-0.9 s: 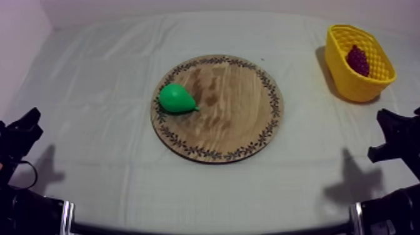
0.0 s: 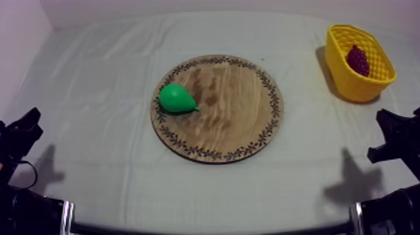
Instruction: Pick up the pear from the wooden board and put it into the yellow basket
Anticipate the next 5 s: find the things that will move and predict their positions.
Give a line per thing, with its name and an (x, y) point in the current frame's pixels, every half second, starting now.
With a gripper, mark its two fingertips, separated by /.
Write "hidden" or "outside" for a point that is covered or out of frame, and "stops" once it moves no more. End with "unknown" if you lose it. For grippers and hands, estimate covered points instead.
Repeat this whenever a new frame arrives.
green toy pear: (177, 98) (177, 98) (177, 98) (177, 98) (177, 98) (177, 98) (177, 98) (177, 98) (177, 98) (179, 95) (182, 87)
robot's right gripper: (382, 116)/(383, 116) (383, 111)/(385, 111) (391, 67)/(393, 66) outside outside (222, 10)/(223, 8) (196, 50)/(197, 49) (175, 73)/(186, 40) (174, 87)/(187, 44) (172, 100)/(184, 62) (175, 109)/(185, 76)

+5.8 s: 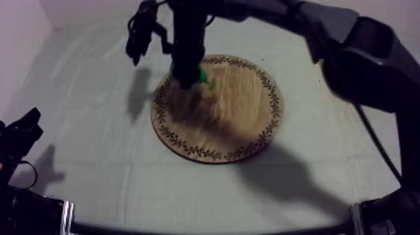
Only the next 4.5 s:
green toy pear: (188, 73) (254, 17) (332, 4) (361, 26) (359, 60) (358, 73) stops
robot's right gripper: (186, 81)/(194, 58) (241, 11)/outside outside (362, 25)/(386, 25) (350, 56)/(380, 54) (349, 32)/(378, 28) (368, 21)/(394, 17) (384, 84)/(403, 77) (383, 114)/(385, 113) (380, 115)/(383, 114)

